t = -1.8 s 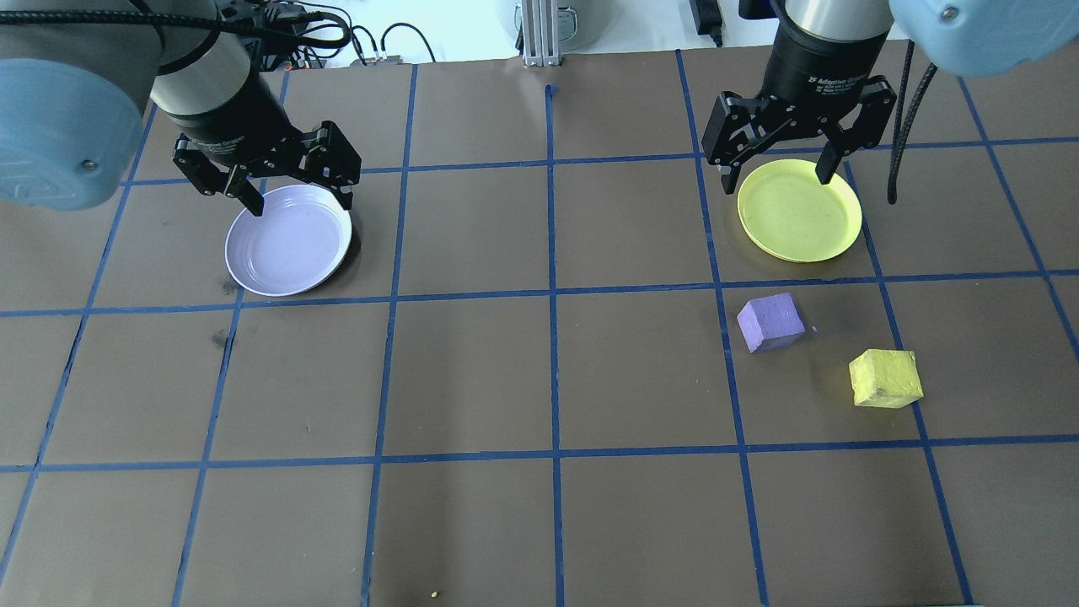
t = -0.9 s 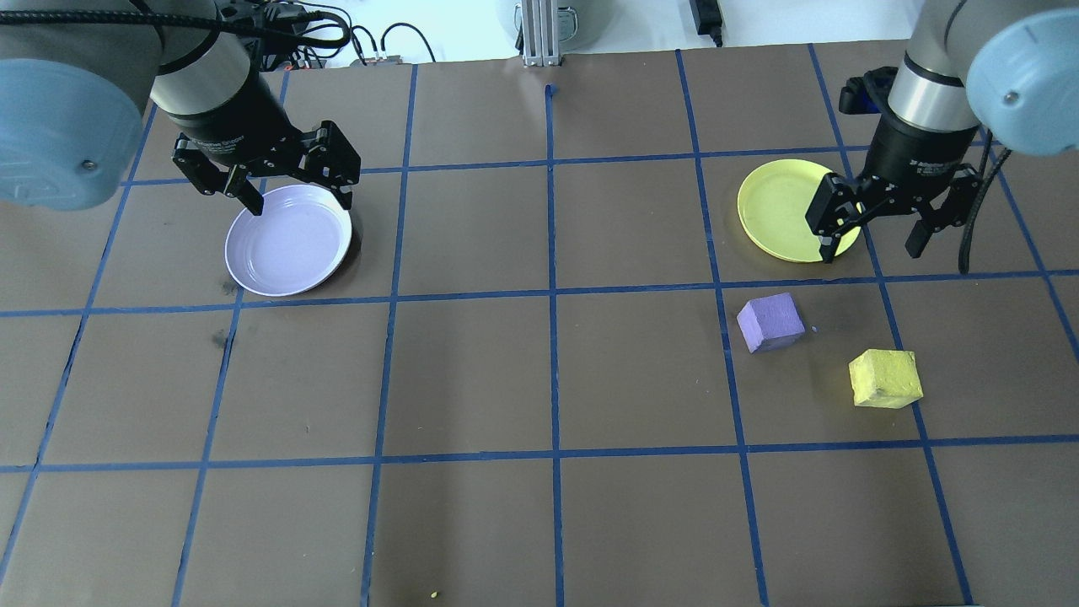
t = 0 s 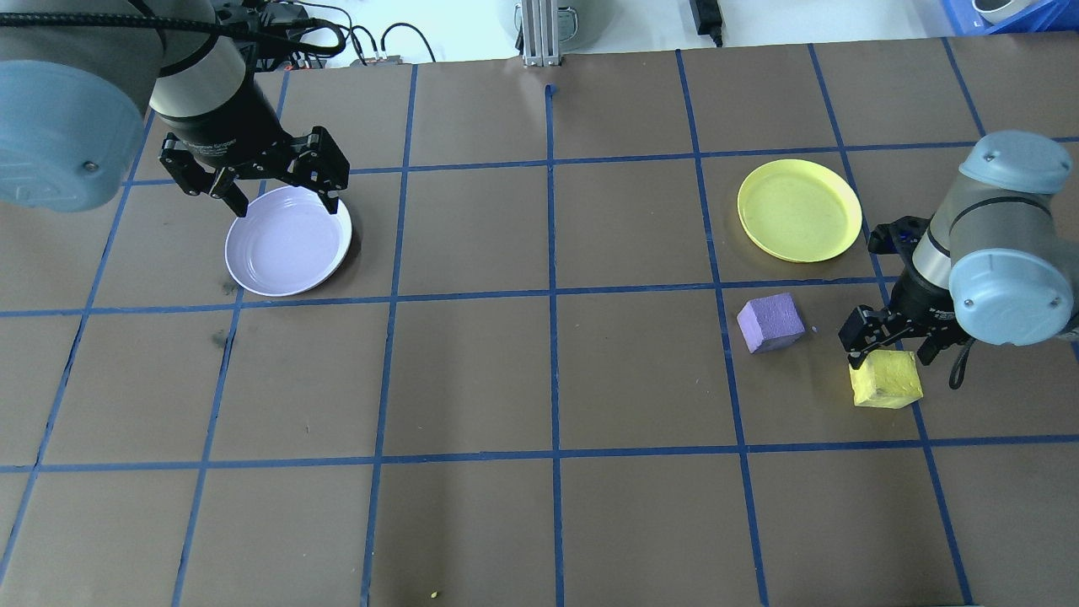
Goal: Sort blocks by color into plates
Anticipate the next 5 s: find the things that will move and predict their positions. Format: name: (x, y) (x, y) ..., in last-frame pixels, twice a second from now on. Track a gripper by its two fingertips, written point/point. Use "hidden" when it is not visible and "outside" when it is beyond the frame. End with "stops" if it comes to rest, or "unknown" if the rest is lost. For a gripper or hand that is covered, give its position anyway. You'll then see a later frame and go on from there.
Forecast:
yellow block: (885, 378) (887, 375) (884, 330) (848, 252) (816, 217) (801, 217) (799, 217) (799, 217) hidden hidden (799, 217)
purple block: (771, 322) (771, 322) (771, 322) (771, 322) (771, 322) (771, 322) (771, 322) (771, 322) (762, 321) (727, 317) (607, 333)
robot's right gripper: (861, 364)/(918, 362) (865, 385)/(899, 382) (875, 347)/(914, 341) (820, 247)/(855, 237) (789, 224)/(844, 205) (776, 211)/(831, 195) (772, 245)/(835, 234) (756, 322)/(817, 312) (770, 343)/(782, 341) (711, 324)/(726, 323) (591, 341)/(612, 337)

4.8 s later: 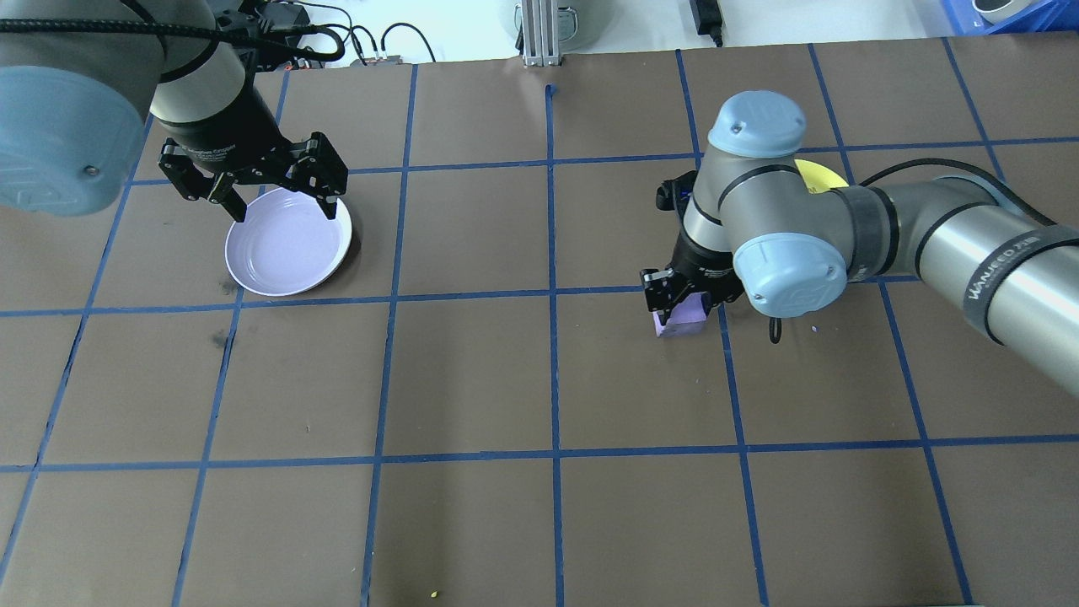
purple block: (679, 310) (534, 356) hidden (477, 347) stops
robot's left gripper: (245, 215)/(329, 212) (244, 215)/(328, 212) (235, 215)/(319, 211) (236, 219)/(319, 214) (281, 228)/(362, 219) (389, 302)/(466, 305) (427, 346)/(497, 354) (454, 343)/(517, 353) (448, 333)/(508, 347) stops
robot's right gripper: (656, 323)/(673, 321) (522, 368)/(546, 361) (444, 373)/(508, 352) (470, 338)/(536, 318) (597, 287)/(674, 269) (731, 236)/(825, 228) (751, 223)/(850, 220) (752, 231)/(850, 224) stops

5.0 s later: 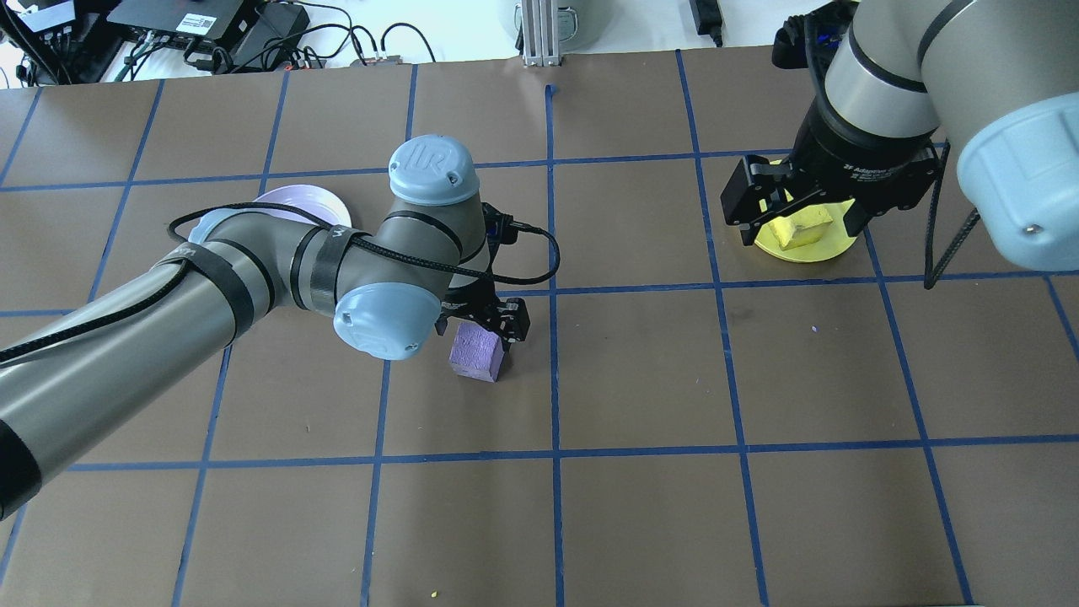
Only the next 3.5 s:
purple block: (477, 352) (477, 352) (469, 349) (389, 287) (272, 225) (269, 217) (285, 210) (304, 217)
robot's left gripper: (446, 331)/(507, 345) (478, 351)/(478, 351) (472, 349)/(472, 349) (364, 260)/(364, 260) (259, 213)/(259, 213) (220, 199)/(279, 198) (219, 192)/(279, 190) (172, 180)/(244, 175)

